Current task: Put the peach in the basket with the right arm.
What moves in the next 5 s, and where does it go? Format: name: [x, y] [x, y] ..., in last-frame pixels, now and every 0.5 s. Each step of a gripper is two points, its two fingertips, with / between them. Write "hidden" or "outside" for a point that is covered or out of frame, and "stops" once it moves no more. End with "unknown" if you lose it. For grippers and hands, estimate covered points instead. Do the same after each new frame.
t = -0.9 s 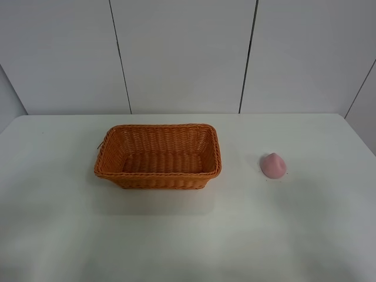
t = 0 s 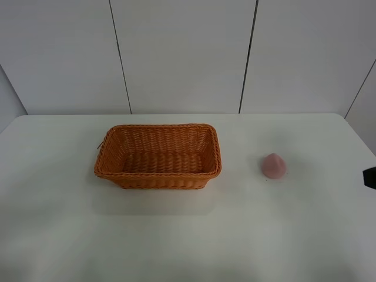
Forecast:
pink peach: [273, 166] [273, 166] [273, 166] [273, 166] [273, 166] [273, 166] [275, 164] [281, 137] [273, 116] [238, 102] [184, 111]
black robot gripper: [365, 185]/[375, 183] [305, 151]/[352, 149] [276, 144]/[314, 143] [263, 155]/[298, 154] [258, 166]/[292, 165] [259, 166]/[291, 166] [266, 167]/[287, 166] [277, 140]/[290, 137] [270, 120]/[281, 116] [235, 105]/[246, 101] [180, 114]/[193, 110]

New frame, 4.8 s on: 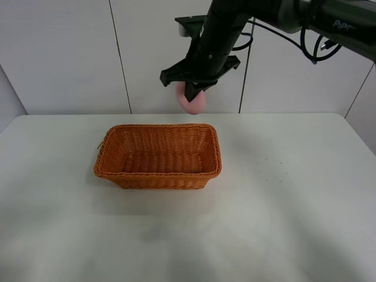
pink peach: [191, 98] [174, 129] [161, 155] [162, 159] stops
black robot gripper: [189, 101]/[200, 97] [167, 134]/[183, 128] [148, 158]/[173, 148] [143, 128]/[178, 115] [178, 101]/[212, 92] [250, 88]/[285, 86] [269, 85]/[303, 85] [278, 105]/[317, 104] [305, 145]/[342, 144] [356, 213]/[375, 211] outside

